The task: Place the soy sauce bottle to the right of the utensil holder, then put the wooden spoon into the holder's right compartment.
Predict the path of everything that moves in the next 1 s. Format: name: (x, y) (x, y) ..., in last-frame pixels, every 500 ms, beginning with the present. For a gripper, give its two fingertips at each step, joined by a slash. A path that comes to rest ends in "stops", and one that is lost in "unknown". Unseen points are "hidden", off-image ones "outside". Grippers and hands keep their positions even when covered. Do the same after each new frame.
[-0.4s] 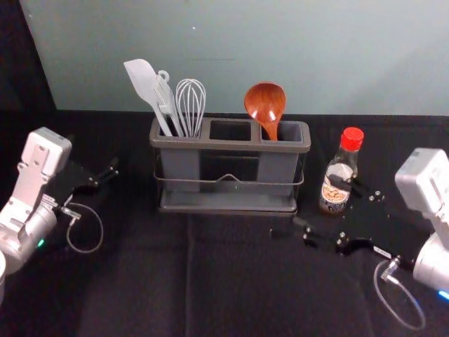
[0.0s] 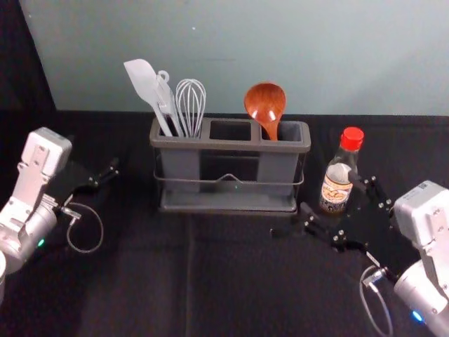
robot's right gripper: (304, 209)/(349, 177) (319, 203)/(367, 181) (320, 202)/(368, 181)

